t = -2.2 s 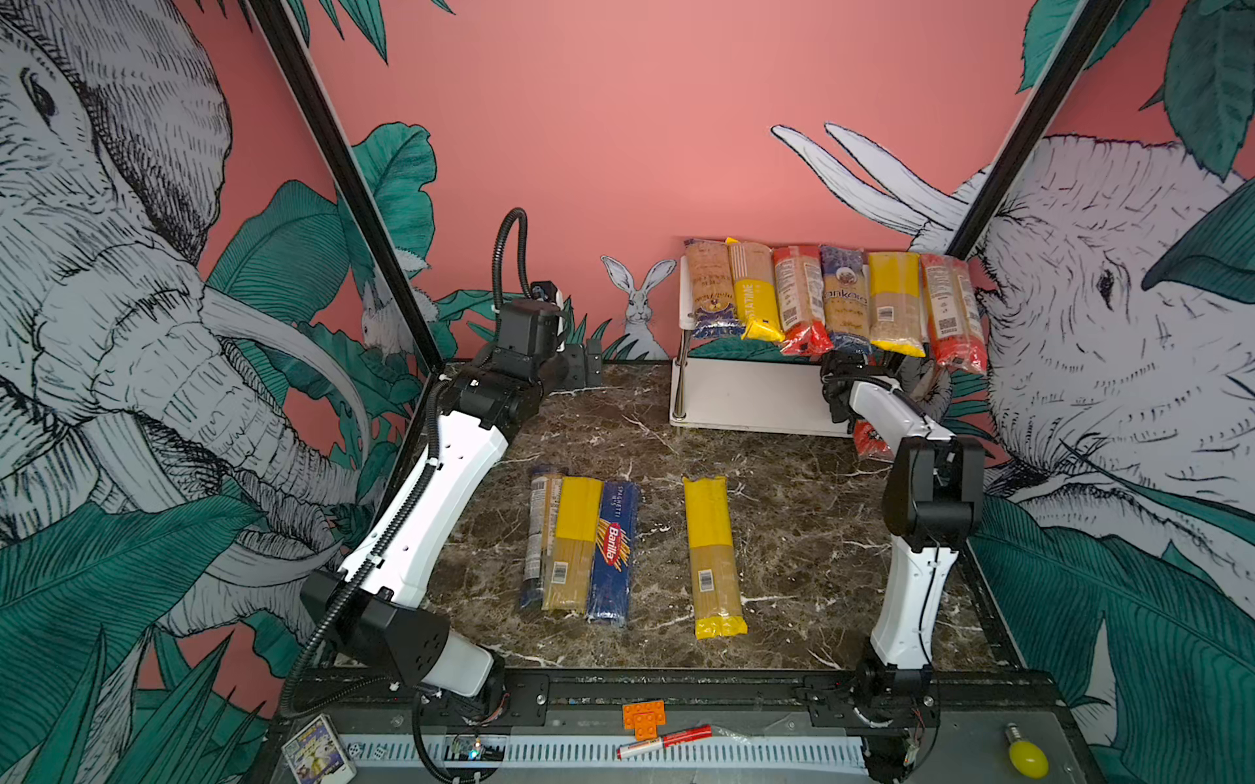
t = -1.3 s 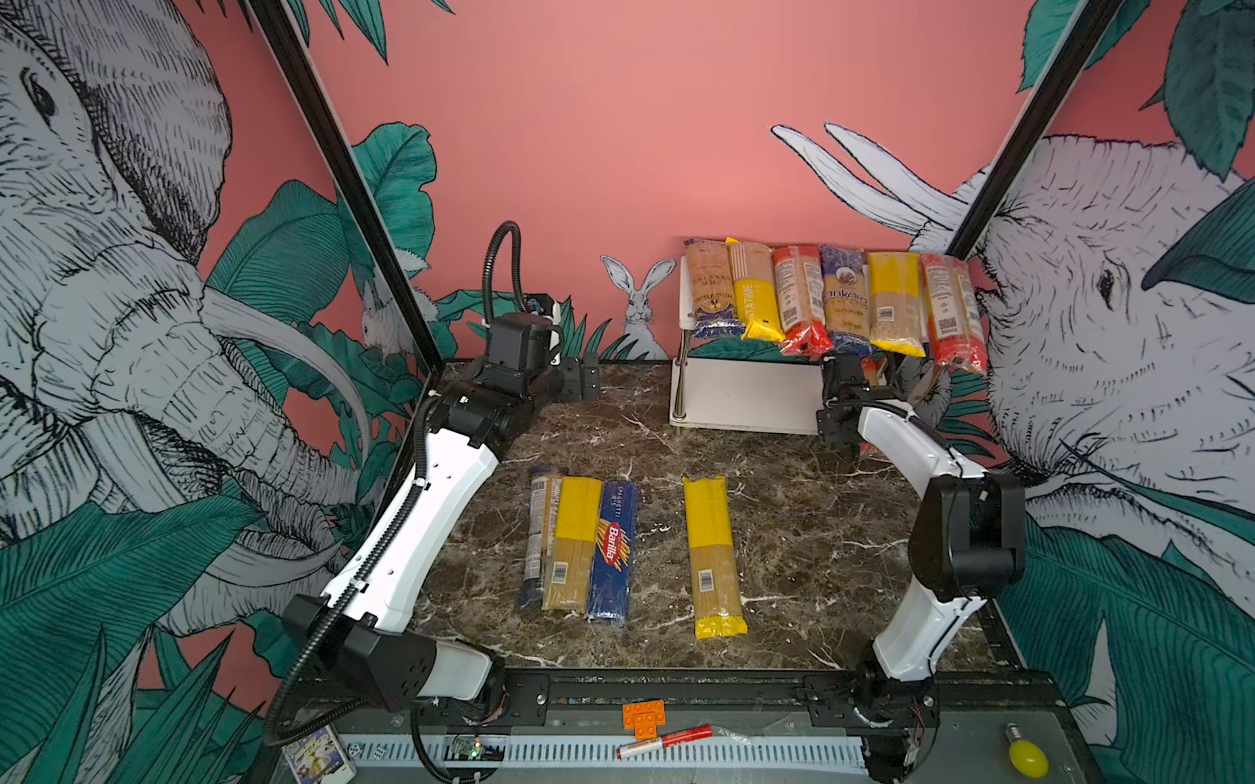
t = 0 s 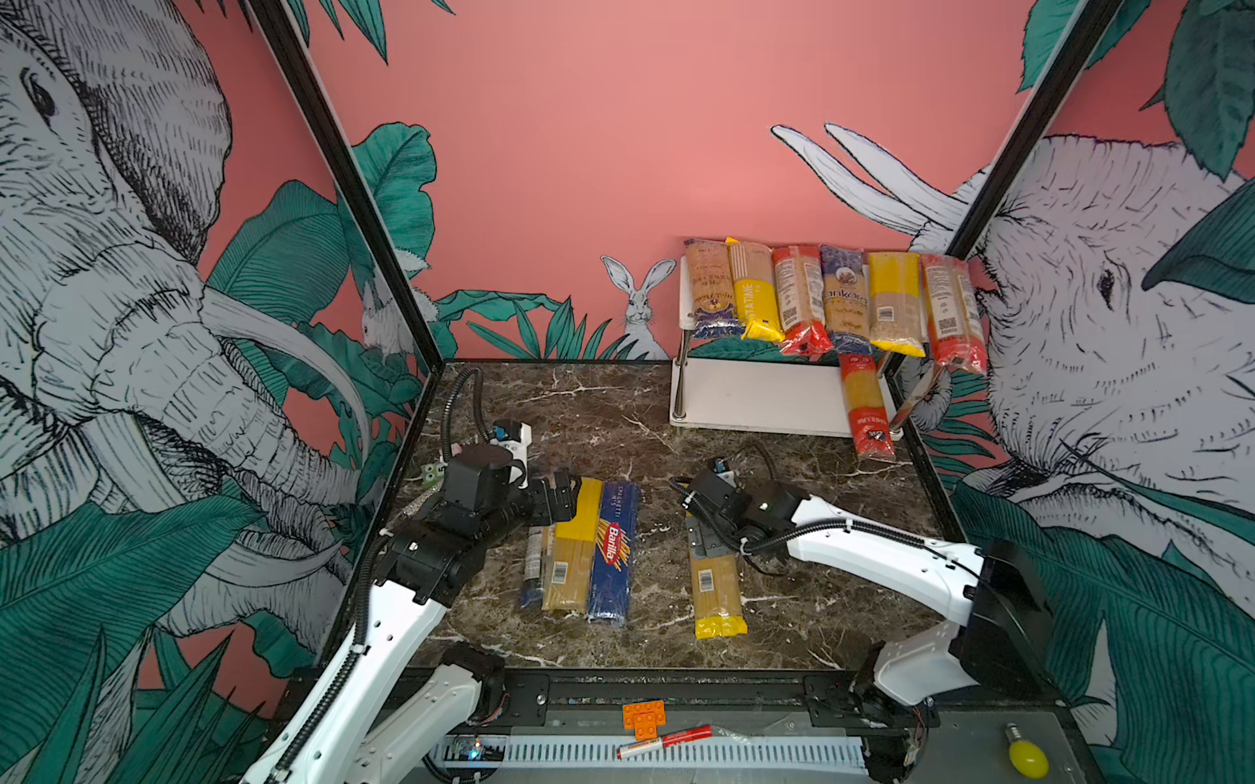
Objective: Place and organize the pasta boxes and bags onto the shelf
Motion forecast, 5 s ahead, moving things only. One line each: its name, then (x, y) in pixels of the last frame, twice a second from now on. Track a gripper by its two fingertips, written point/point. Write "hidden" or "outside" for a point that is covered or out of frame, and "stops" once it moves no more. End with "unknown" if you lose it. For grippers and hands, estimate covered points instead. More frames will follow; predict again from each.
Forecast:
yellow spaghetti bag: (714, 557) (714, 557) (714, 557) (714, 557) (714, 557) (714, 557) (714, 556) (718, 557) (730, 565) (744, 566) (752, 551)
robot's left gripper: (529, 484)/(579, 480) (556, 519)/(605, 518) (570, 545)/(622, 553) (590, 568)/(644, 587) (572, 530)/(628, 544) (565, 528)/(621, 542) (568, 528)/(624, 541) (572, 525)/(627, 539) (580, 512)/(637, 529) (579, 506)/(636, 523) (580, 499)/(636, 516)
robot's right gripper: (699, 534)/(749, 525) (690, 580)/(742, 567) (692, 610)/(744, 595) (710, 622)/(761, 609) (697, 613)/(745, 603) (689, 603)/(736, 595) (702, 592)/(726, 590) (707, 592)/(722, 592) (729, 604)/(741, 603) (749, 598)/(759, 597) (755, 581)/(764, 580)

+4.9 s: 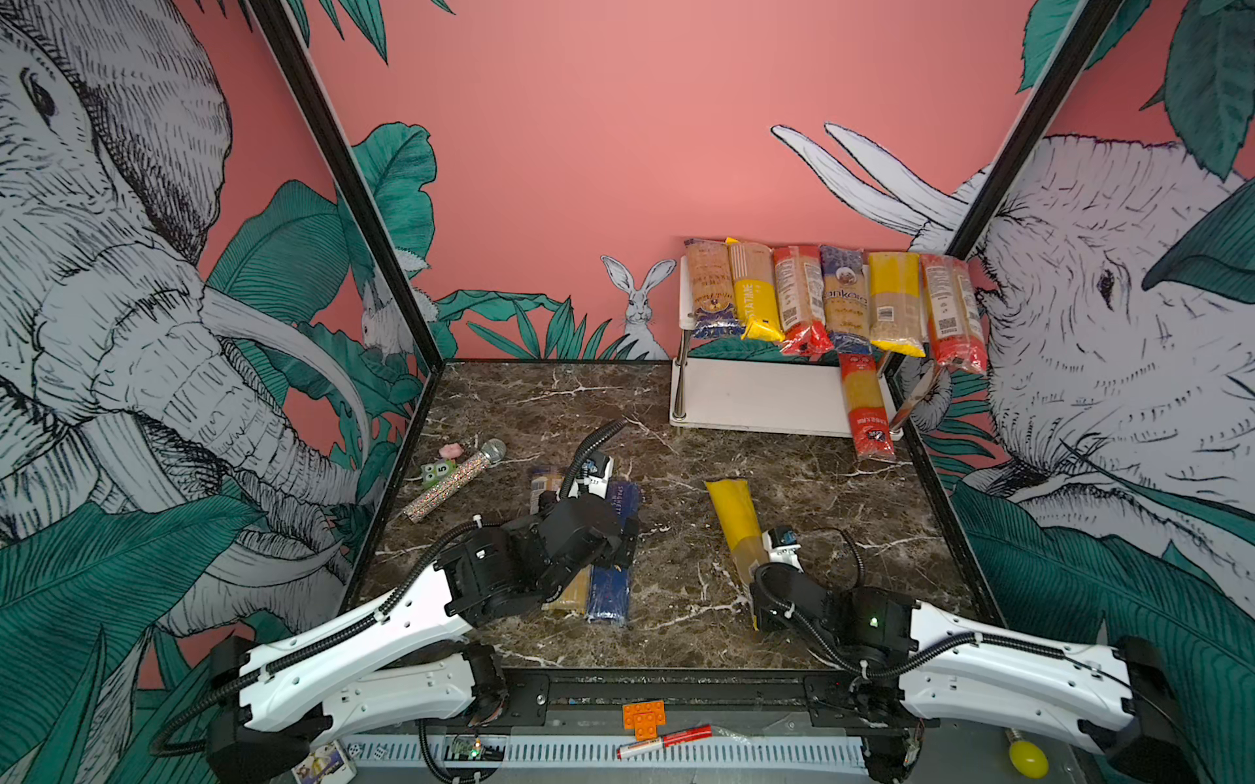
yellow spaghetti bag: (749, 555) (763, 537) (789, 492) (804, 436) (804, 397) (807, 389) (824, 401) stops
robot's left gripper: (579, 500)/(635, 516) (579, 499)/(635, 515) (575, 484)/(631, 498) (569, 460)/(623, 470) (557, 437)/(608, 442) (552, 428)/(601, 430) (558, 423)/(606, 424) (551, 422)/(600, 421) (544, 463)/(593, 459) (534, 526)/(584, 522) (500, 553)/(554, 548)
robot's right gripper: (753, 586)/(762, 585) (768, 570)/(777, 569) (791, 523)/(801, 523) (799, 462)/(808, 464) (799, 422)/(806, 424) (806, 417)/(814, 418) (822, 430)/(845, 434) (820, 437)/(866, 447) (807, 469)/(856, 481) (763, 534)/(812, 538) (662, 595)/(711, 580)

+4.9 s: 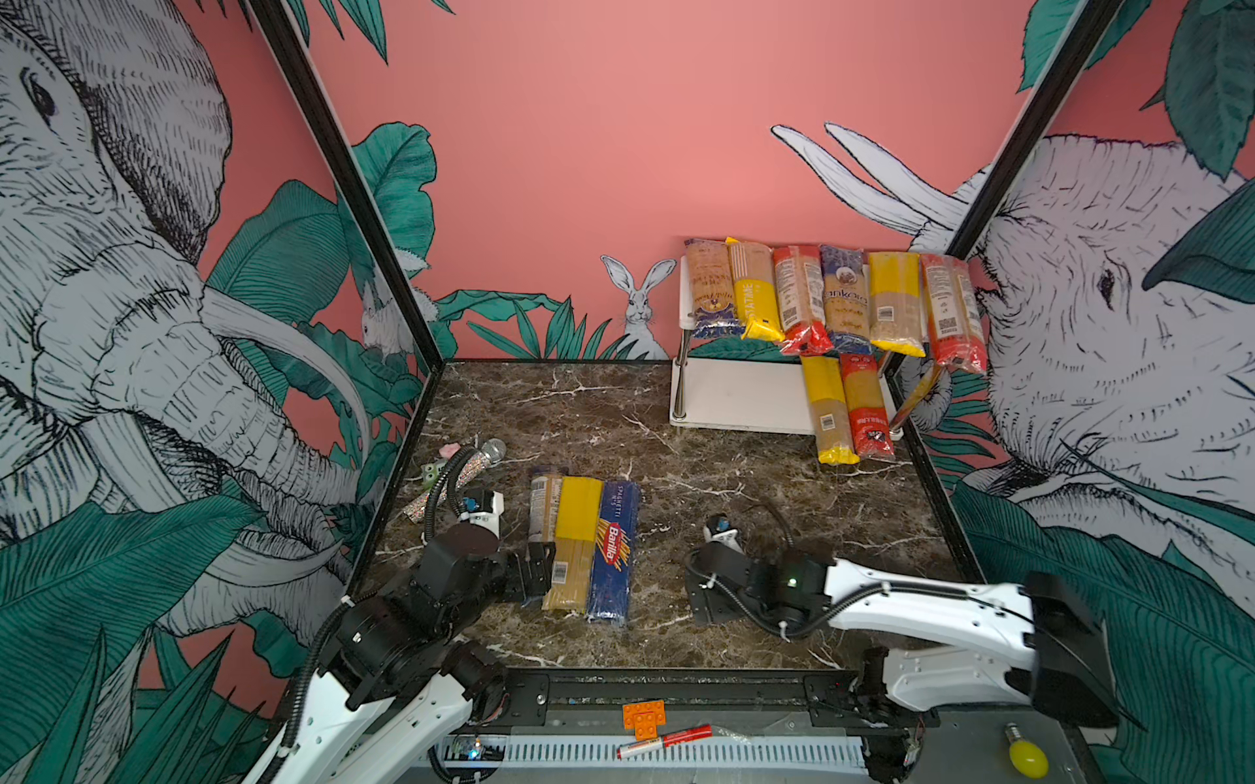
blue Barilla spaghetti bag: (614, 551) (614, 551) (614, 551) (636, 541) (640, 539) (639, 539) (641, 535) (648, 544) (661, 548) (692, 545) (725, 510)
robot's left gripper: (501, 553)/(554, 547) (487, 539)/(544, 535) (474, 527)/(534, 523) (488, 514)/(547, 512) (498, 509)/(556, 509) (491, 512)/(550, 511) (503, 506)/(560, 507) (509, 499)/(567, 499) (514, 495)/(570, 495) (538, 483)/(592, 484) (555, 469)/(609, 474)
robot's right gripper: (691, 594)/(740, 581) (600, 595)/(647, 576) (588, 603)/(632, 578) (649, 589)/(694, 573) (643, 586)/(686, 565) (634, 585)/(678, 565) (650, 579)/(666, 574) (659, 586)/(674, 579) (675, 587)/(689, 580) (708, 591)/(722, 584) (733, 558)/(749, 553)

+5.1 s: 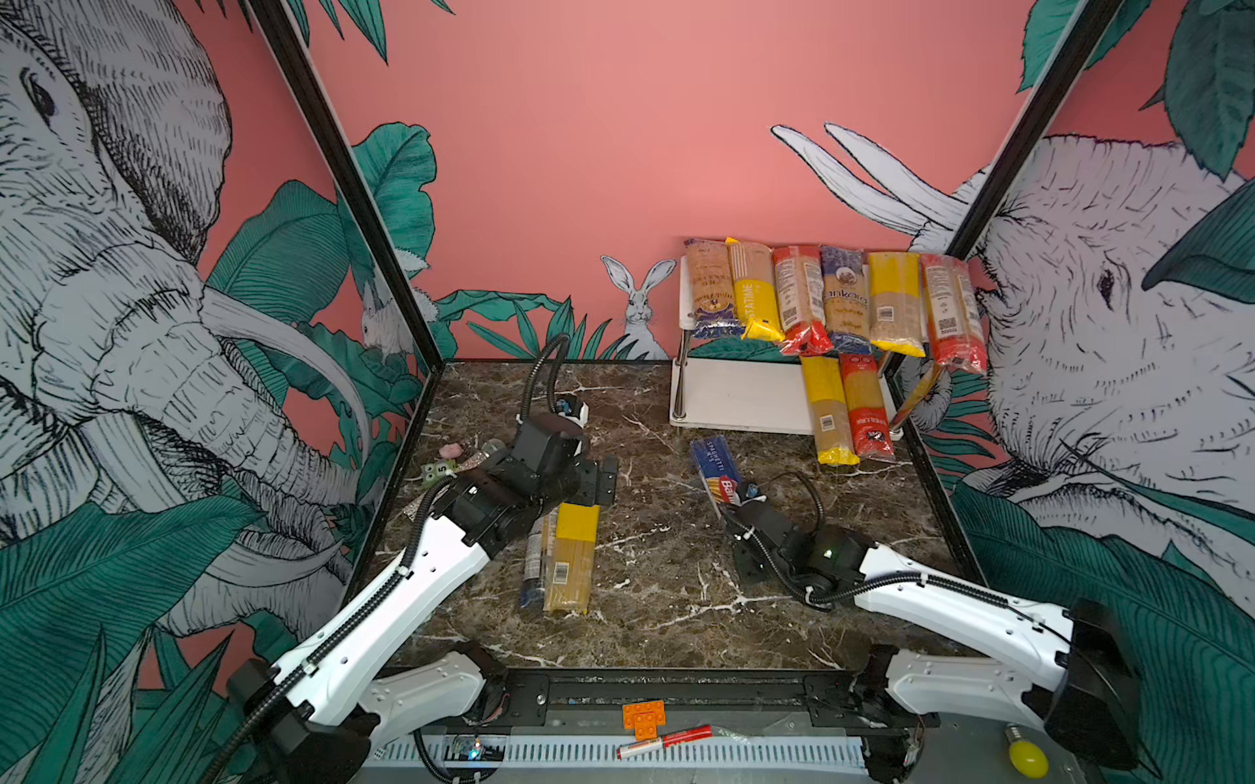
blue Barilla spaghetti bag: (731, 502) (763, 447) (763, 402) (786, 396) stops
robot's left gripper: (562, 461)/(615, 468) (575, 415)/(624, 422) (574, 404)/(622, 413) (570, 398)/(616, 401) (568, 397)/(612, 397) (558, 405)/(604, 407) (549, 437)/(595, 438) (528, 453)/(578, 447) (479, 499)/(534, 486) (450, 528)/(509, 513) (452, 531)/(511, 517)
robot's right gripper: (739, 547)/(754, 542) (763, 485)/(779, 484) (762, 435)/(777, 435) (782, 425)/(796, 426) (772, 425)/(814, 429) (768, 434)/(814, 439) (757, 459)/(807, 462) (686, 483)/(733, 475) (615, 533)/(657, 515) (558, 572)/(598, 543) (593, 590)/(634, 562)

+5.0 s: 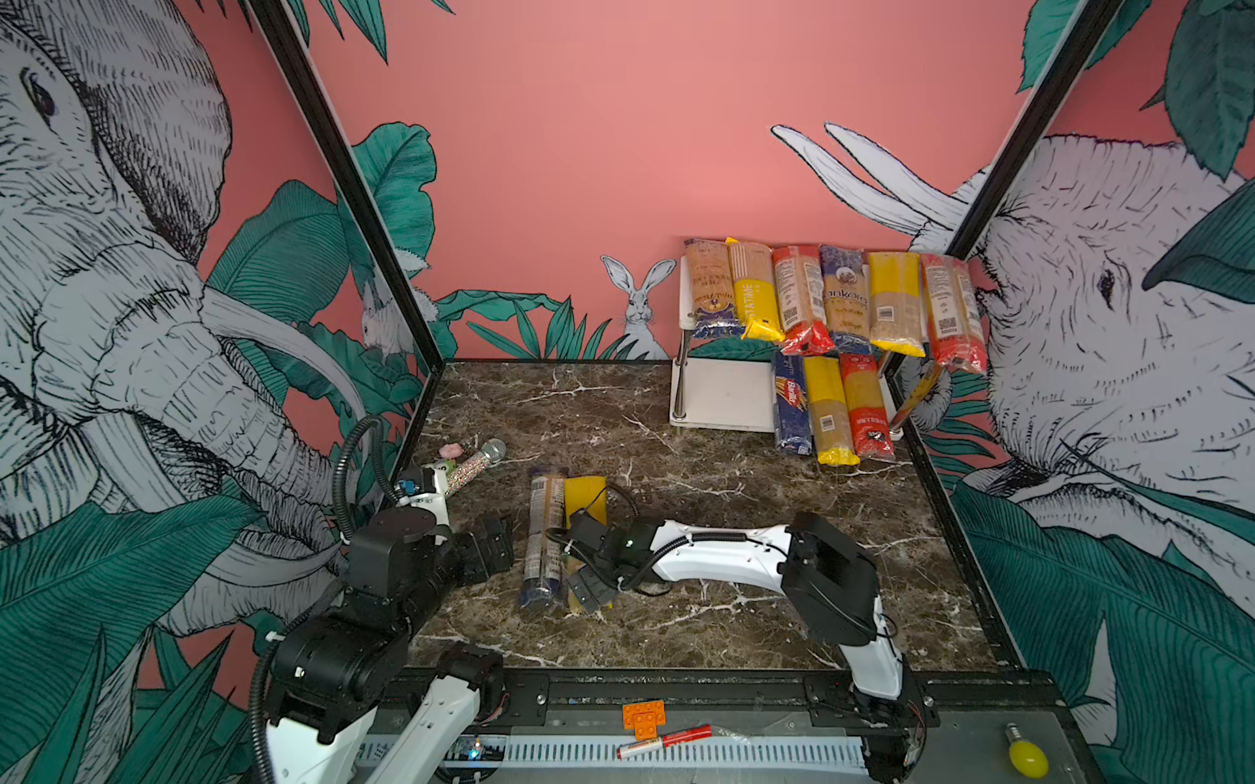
yellow spaghetti bag: (586, 543) (612, 533) (612, 533) (614, 528) (632, 544) (684, 521) (722, 479) (737, 427) (746, 403) (756, 389) (755, 390)
robot's left gripper: (452, 532)/(511, 517) (459, 525)/(517, 510) (461, 525)/(518, 508) (470, 513)/(526, 497) (484, 495)/(537, 478) (514, 468)/(563, 452) (534, 433)/(583, 423) (543, 404)/(592, 401) stops
robot's right gripper: (587, 591)/(628, 563) (628, 580)/(669, 553) (606, 581)/(645, 555) (624, 567)/(636, 560) (645, 579)/(657, 570) (702, 558)/(715, 553) (726, 516)/(740, 513) (736, 452)/(750, 452) (738, 420)/(751, 422) (750, 413)/(766, 415) (747, 406)/(781, 411)

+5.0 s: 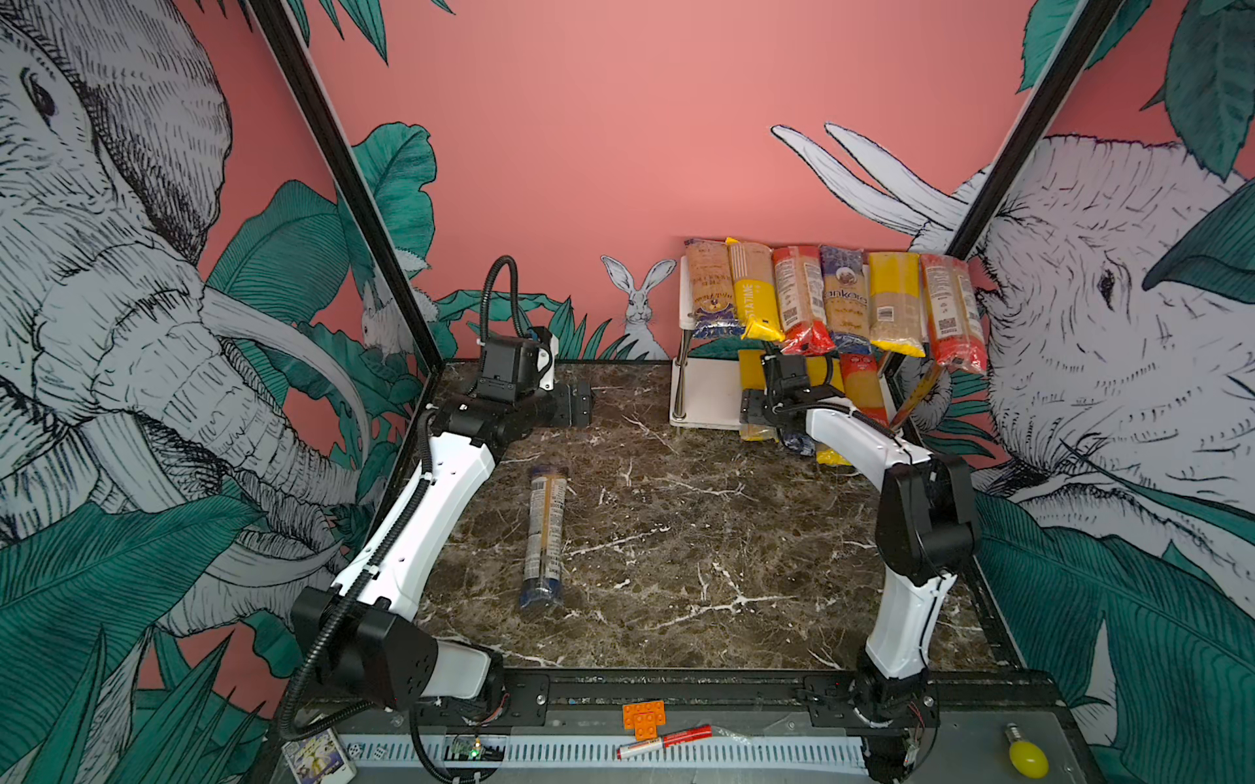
clear and navy spaghetti bag: (543, 535) (543, 535) (543, 535) (543, 535) (543, 535) (543, 535) (547, 533) (555, 528) (564, 526) (582, 522) (603, 514)
robot's left gripper: (544, 399)/(593, 399) (525, 463)/(575, 457) (528, 538)/(576, 525) (522, 576)/(569, 557) (523, 582)/(570, 562) (526, 582)/(572, 562) (528, 583)/(574, 565) (542, 574)/(575, 566) (568, 557)/(582, 553) (572, 557)/(586, 556) (585, 548)/(599, 549)
robot's right gripper: (747, 406)/(781, 411) (752, 434)/(798, 440) (754, 473)/(802, 475) (751, 493)/(800, 494) (755, 502)/(805, 501) stops

